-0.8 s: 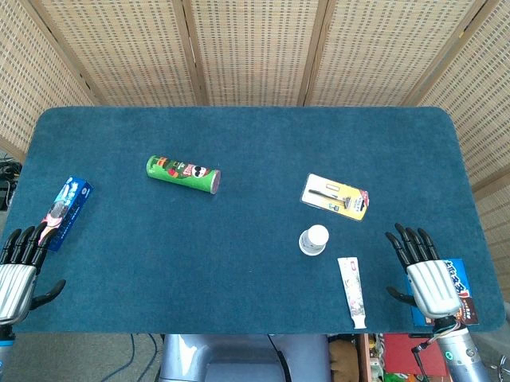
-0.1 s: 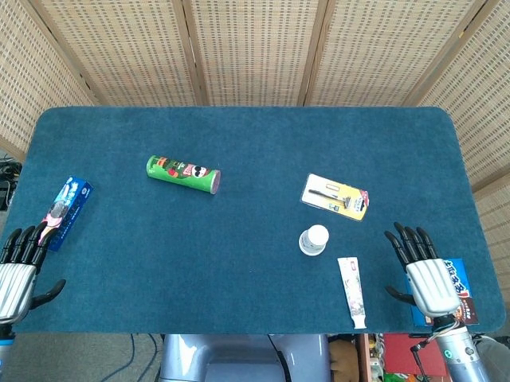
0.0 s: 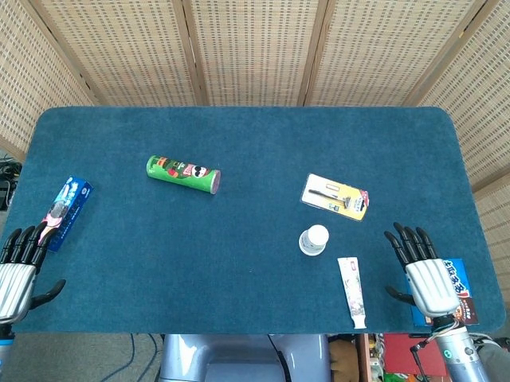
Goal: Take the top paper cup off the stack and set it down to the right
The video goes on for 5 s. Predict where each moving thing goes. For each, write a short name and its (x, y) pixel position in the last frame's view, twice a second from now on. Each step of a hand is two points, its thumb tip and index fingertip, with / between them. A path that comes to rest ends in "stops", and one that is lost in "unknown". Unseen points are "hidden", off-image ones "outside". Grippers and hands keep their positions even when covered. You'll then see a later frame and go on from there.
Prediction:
right robot hand: (386, 287)/(385, 232) (380, 283)/(377, 228) (351, 259)/(338, 213) (334, 255)/(320, 214) (321, 252)/(307, 215) stops

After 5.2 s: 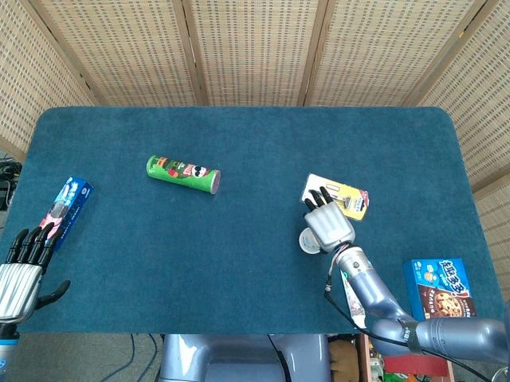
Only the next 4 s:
white paper cup: (314, 238) (314, 234) (318, 227) (325, 219) (352, 219) (372, 228) (378, 235) stops
right robot hand: (322, 249)/(306, 216) (324, 246)/(306, 213) (326, 239)/(309, 208) (333, 231)/(315, 200) (359, 231)/(344, 200) (379, 237)/(368, 207) (385, 242)/(376, 206) (388, 251)/(381, 202) (390, 276)/(389, 220)

